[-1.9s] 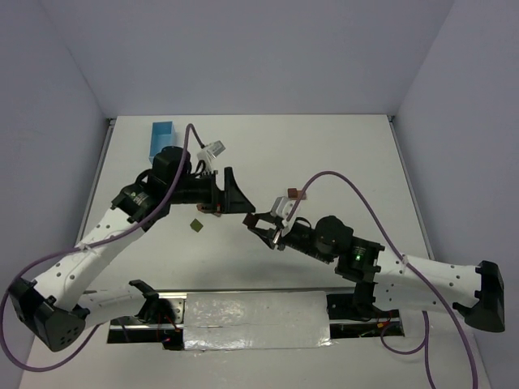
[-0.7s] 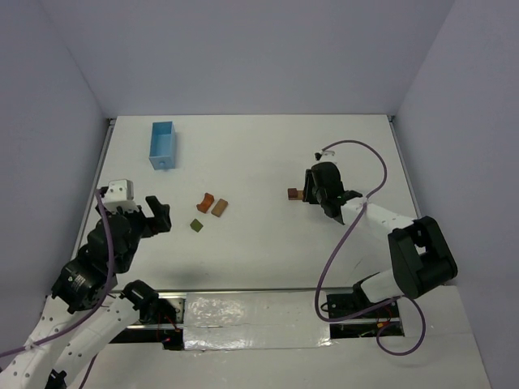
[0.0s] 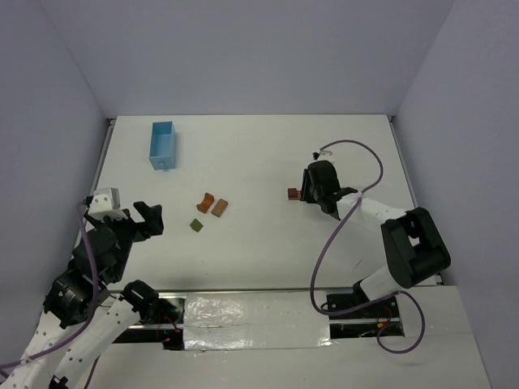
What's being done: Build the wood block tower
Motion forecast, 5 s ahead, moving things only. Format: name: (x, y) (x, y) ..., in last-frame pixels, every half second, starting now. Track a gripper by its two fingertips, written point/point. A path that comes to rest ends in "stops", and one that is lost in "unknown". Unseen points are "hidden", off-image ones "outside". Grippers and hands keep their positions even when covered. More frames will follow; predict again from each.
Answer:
robot's left gripper: (128, 209)/(159, 204) (132, 208)/(163, 205) (133, 207)/(164, 205) (134, 207)/(165, 205) (135, 207)/(166, 206) stops
robot's right gripper: (303, 192)/(311, 193) (300, 191)/(308, 192) (299, 192)/(308, 192) (299, 192)/(308, 193) (299, 192)/(309, 193) (301, 191)/(311, 193) (298, 192)/(308, 194) (298, 192)/(309, 194) (290, 186)/(313, 189) (284, 191)/(309, 192) (286, 193)/(310, 194)

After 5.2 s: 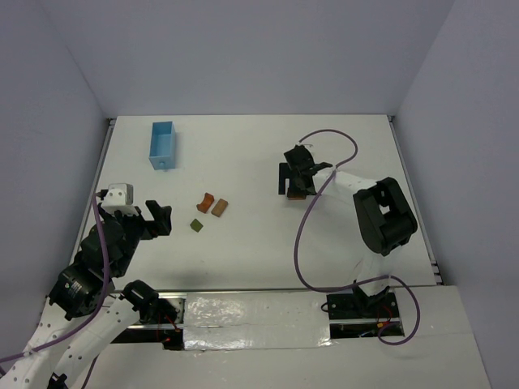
robot's right gripper: (285, 191)/(310, 192) (287, 193)/(309, 192) (289, 193)/(309, 192) (288, 194)/(307, 192) (288, 191)/(307, 189) (288, 191)/(306, 189) (288, 190)/(306, 189) (289, 191)/(307, 190) (287, 192)/(310, 190) (295, 197)/(315, 197) (308, 212)/(308, 212)

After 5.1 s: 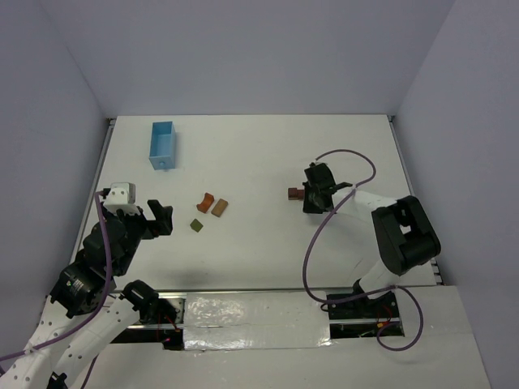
robot's right gripper: (307, 210)/(307, 210) (304, 203)/(304, 203) (303, 202)/(303, 202) (302, 202)/(303, 202) (289, 200)/(297, 200) (223, 206)/(242, 192) (213, 216)/(229, 199) (213, 215)/(227, 199) (214, 213)/(225, 200) (272, 177)/(290, 176) (288, 186)/(306, 187)

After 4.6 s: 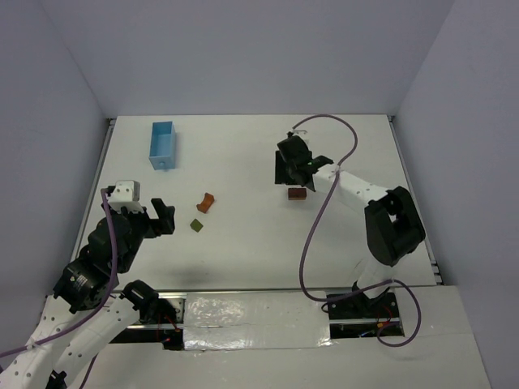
robot's left gripper: (142, 206)/(173, 206) (143, 206)/(174, 206) (144, 206)/(175, 206) (144, 206)/(175, 206) (145, 206)/(176, 206) (145, 206)/(176, 207) (145, 206)/(176, 207) (145, 206)/(176, 207) (146, 206)/(176, 207) (146, 206)/(176, 207) (156, 205)/(186, 206)
robot's right gripper: (280, 179)/(298, 178) (289, 186)/(307, 187) (291, 190)/(308, 190) (291, 189)/(308, 190) (291, 186)/(309, 188) (291, 185)/(308, 187) (291, 186)/(308, 188) (290, 188)/(307, 190) (289, 188)/(308, 190) (285, 189)/(310, 191) (251, 181)/(278, 177)

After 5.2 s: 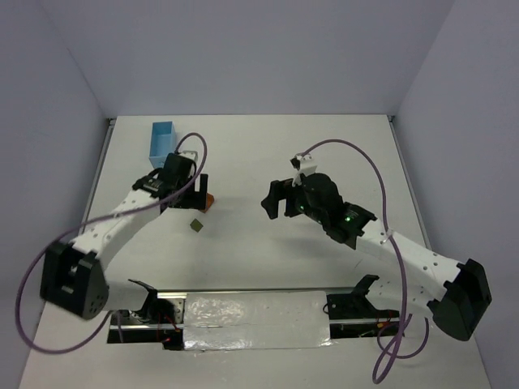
orange arch block: (206, 203) (206, 203) (206, 203) (222, 200) (239, 197) (240, 201) (241, 204) (242, 203) (240, 202) (237, 201) (259, 180)
robot's left gripper: (175, 201)/(201, 203) (187, 206)/(207, 210) (191, 205)/(206, 209) (200, 206)/(209, 209) (236, 197)/(240, 201) (240, 210)/(239, 213) (241, 212)/(240, 216) (241, 211)/(240, 214) (241, 210)/(240, 213) (240, 208)/(238, 214) (227, 207)/(235, 217)
robot's right gripper: (263, 202)/(287, 195) (259, 214)/(280, 203) (262, 215)/(282, 203) (261, 216)/(282, 204) (266, 211)/(280, 199) (248, 211)/(251, 194) (246, 205)/(247, 189) (240, 211)/(240, 197) (244, 207)/(244, 199) (240, 206)/(240, 198) (270, 177)/(275, 171)

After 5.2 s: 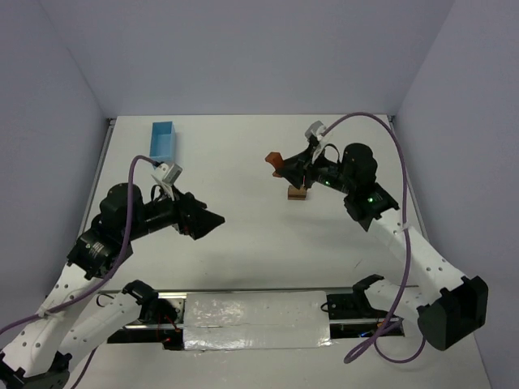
orange arch block: (276, 165) (288, 176) (300, 182) stops
robot's left gripper: (207, 205)/(224, 217) (195, 217)/(217, 228) (194, 215)/(216, 226) (193, 214)/(215, 226) (194, 215)/(215, 226) (194, 215)/(216, 226) (194, 215)/(216, 226) (195, 215)/(217, 226) stops
robot's right gripper: (278, 169)/(283, 162) (294, 180)/(297, 173) (302, 185)/(303, 177) (302, 186)/(303, 178) stops

